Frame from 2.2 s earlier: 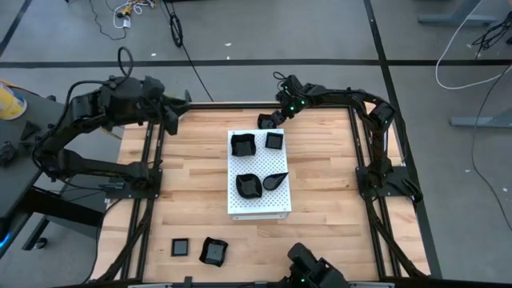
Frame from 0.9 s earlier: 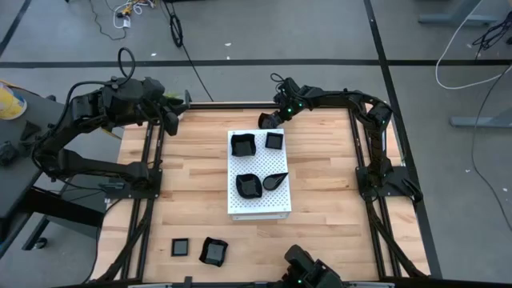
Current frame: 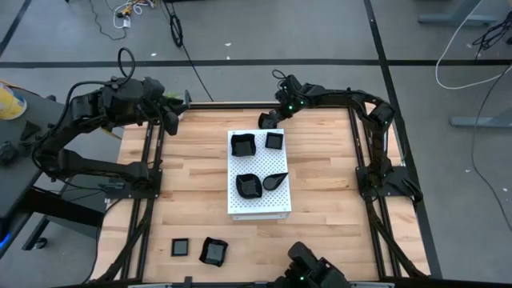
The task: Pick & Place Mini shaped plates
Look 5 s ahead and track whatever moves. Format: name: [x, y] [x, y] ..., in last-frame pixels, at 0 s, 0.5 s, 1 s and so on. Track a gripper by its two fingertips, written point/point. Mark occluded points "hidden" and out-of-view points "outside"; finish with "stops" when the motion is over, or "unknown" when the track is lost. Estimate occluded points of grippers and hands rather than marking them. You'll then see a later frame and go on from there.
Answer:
robot's right gripper: [272, 119]/[272, 119] [273, 114]/[274, 114] [272, 118]/[279, 116] [270, 121]/[277, 118] [271, 122]/[277, 119] [272, 122]/[276, 120] [271, 124]/[275, 121] [271, 125]/[275, 123] [271, 128]/[275, 126] [268, 131]/[272, 130] [268, 129]/[270, 129]

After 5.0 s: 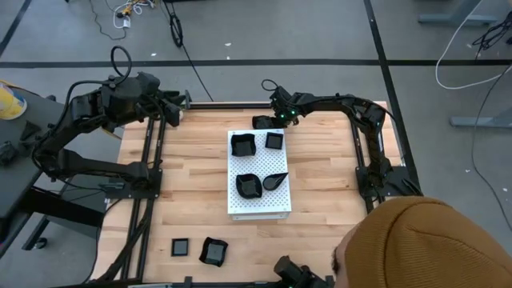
black curved mini dish: [262, 123] [261, 124] [261, 123] [265, 113] [270, 102] [271, 103] [264, 116] [258, 132] [254, 158] [251, 175] [251, 180]
robot's left gripper: [179, 93]/[185, 97] [180, 92]/[185, 96] [180, 91]/[185, 95] [181, 89]/[186, 93] [181, 89]/[186, 93] [183, 93]/[188, 97] [187, 103]/[190, 109] [173, 118]/[173, 120] [166, 132]/[166, 132] [166, 135]/[166, 135] [165, 138]/[165, 139]
robot's right gripper: [268, 129]/[270, 129] [269, 129]/[269, 129] [269, 127]/[269, 127] [271, 118]/[271, 118] [276, 103]/[276, 103] [282, 101]/[282, 101] [276, 113]/[276, 113] [268, 134]/[268, 134] [264, 159]/[264, 159] [265, 183]/[265, 183] [264, 186]/[265, 186]

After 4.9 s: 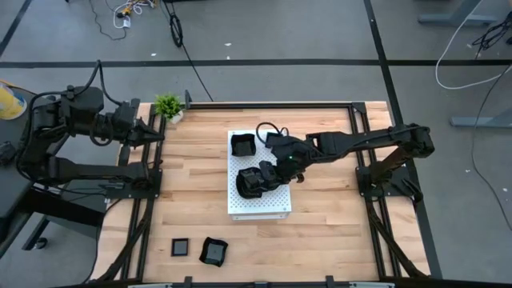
robot's right gripper: [264, 185]/[264, 185] [262, 191]/[262, 191] [255, 193]/[255, 193] [261, 189]/[261, 189] [257, 191]/[257, 191] [256, 192]/[256, 192] [257, 193]/[257, 193] [256, 193]/[258, 193] [254, 193]/[259, 195] [260, 188]/[265, 189] [262, 173]/[267, 174]

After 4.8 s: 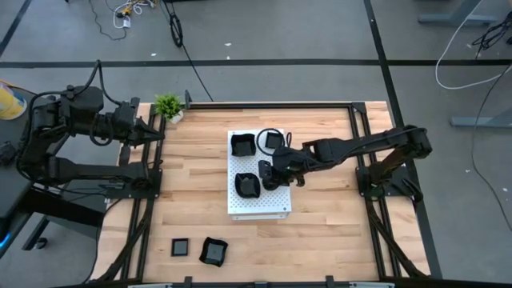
robot's right gripper: [262, 182]/[267, 183] [265, 162]/[269, 162] [271, 140]/[273, 139] [284, 137]/[284, 136] [309, 137]/[309, 137] [334, 134]/[334, 134] [353, 134]/[353, 134] [368, 134]/[368, 134] [372, 142]/[372, 142] stops

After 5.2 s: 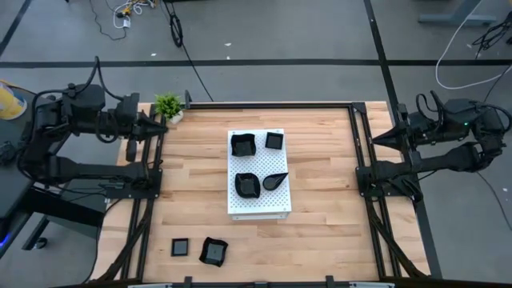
robot's left gripper: [169, 129]/[169, 131] [174, 146]/[170, 156] [174, 150]/[170, 160] [175, 150]/[170, 159] [176, 149]/[173, 160] [181, 150]/[180, 161] [188, 166]/[187, 177] [189, 187]/[190, 198] [188, 203]/[193, 213] [193, 224]/[200, 233] [191, 236]/[200, 244]

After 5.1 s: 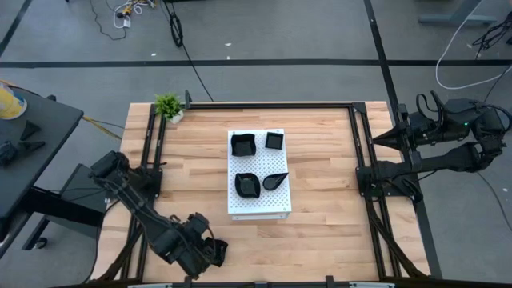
black wavy square dish: [214, 252] [214, 252] [214, 252] [214, 252] [215, 253] [215, 254] [215, 254] [213, 255] [211, 255] [211, 249] [211, 238]
robot's left gripper: [192, 236]/[200, 245] [193, 238]/[201, 247] [197, 243]/[205, 251] [200, 244]/[208, 251] [205, 243]/[213, 250] [206, 244]/[212, 249] [207, 244]/[209, 247] [207, 244]/[208, 245] [205, 244]/[205, 245] [203, 238]/[203, 238] [204, 221]/[204, 221]

